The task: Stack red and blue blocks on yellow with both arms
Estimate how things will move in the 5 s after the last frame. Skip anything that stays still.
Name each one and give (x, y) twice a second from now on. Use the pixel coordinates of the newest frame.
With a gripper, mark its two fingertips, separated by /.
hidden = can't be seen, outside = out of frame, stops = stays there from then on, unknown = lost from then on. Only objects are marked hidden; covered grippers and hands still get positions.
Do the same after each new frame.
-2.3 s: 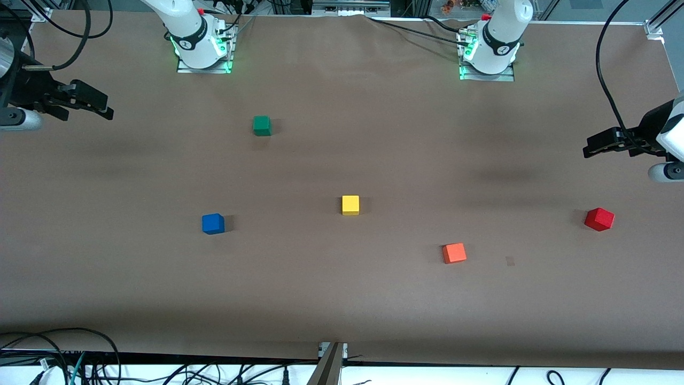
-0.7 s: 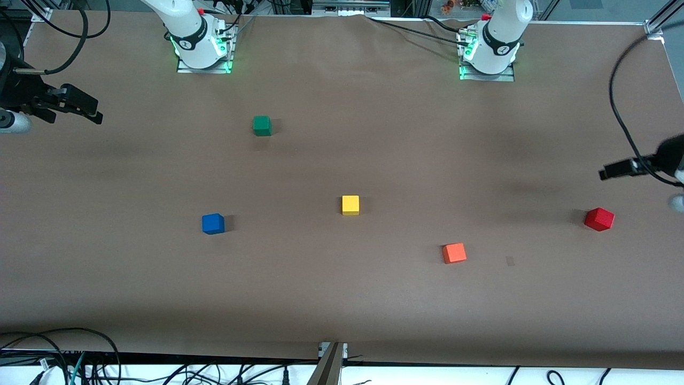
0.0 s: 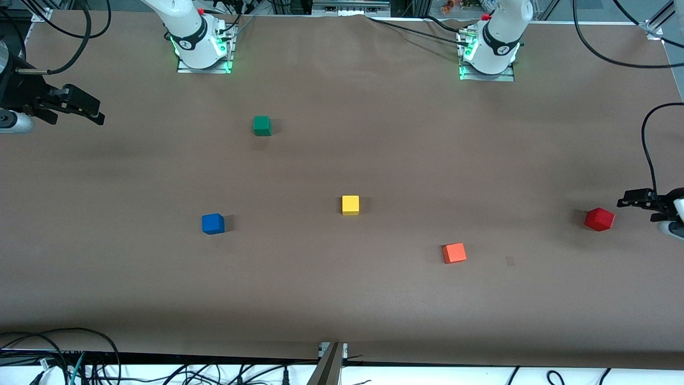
red block: (600, 219) (600, 219) (600, 219) (600, 219) (599, 220) (585, 221) (515, 221) (441, 211) (380, 200) (359, 200) (355, 199)
robot's left gripper: (620, 204)/(652, 217) (602, 214)/(629, 232) (597, 207)/(624, 223) (589, 206)/(615, 220) (589, 211)/(606, 219) (590, 216)/(607, 223) (527, 218)/(546, 223) (417, 199)/(437, 202) (362, 192)/(380, 195) (350, 196)/(368, 198) (345, 196)/(363, 198)
robot's right gripper: (57, 120)/(100, 121) (59, 122)/(102, 122) (60, 122)/(102, 123) (60, 122)/(102, 123) (60, 122)/(102, 123) (59, 122)/(102, 123) (59, 122)/(102, 123) (59, 122)/(102, 123) (58, 124)/(101, 124) (70, 134)/(111, 135) (94, 163)/(133, 161)

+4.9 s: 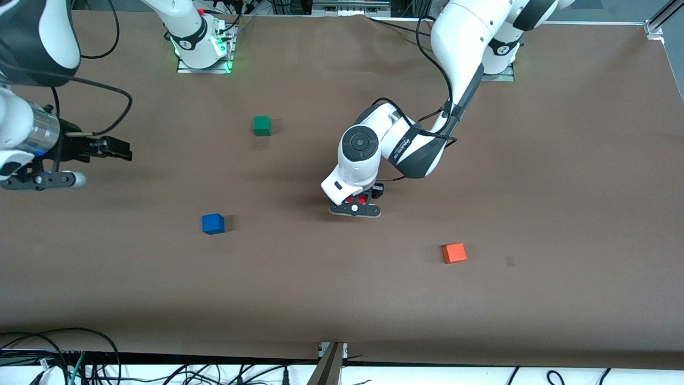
blue block: (213, 224) (213, 224) (213, 224) (213, 224) (213, 224) (224, 221) (245, 216) (322, 192) (344, 195) stops
robot's left gripper: (347, 196)/(364, 198) (343, 196)/(361, 197) (343, 198)/(360, 198) (342, 199)/(359, 199) (336, 203)/(366, 202) (405, 231)/(439, 226) (531, 231)/(569, 228) (601, 184)/(645, 181) (577, 160)/(619, 158) (581, 162)/(621, 159) (585, 162)/(625, 158)
robot's right gripper: (89, 158)/(128, 156) (126, 193)/(161, 190) (169, 216)/(200, 210) (188, 225)/(217, 220) (197, 226)/(219, 221) (201, 227)/(218, 224) (227, 216)/(246, 214) (314, 188)/(333, 189) (333, 197)/(352, 198) (341, 196)/(359, 197) (341, 196)/(359, 197)

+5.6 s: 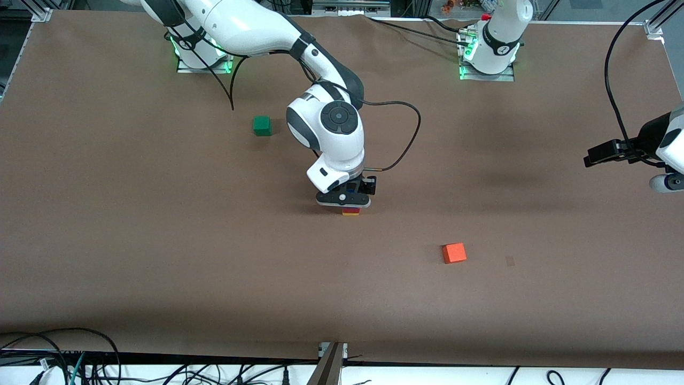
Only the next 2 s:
robot's right gripper: (336, 196)/(362, 198) (280, 192)/(316, 202) (157, 166)/(195, 179) (75, 123)/(113, 132) (74, 124)/(112, 130)

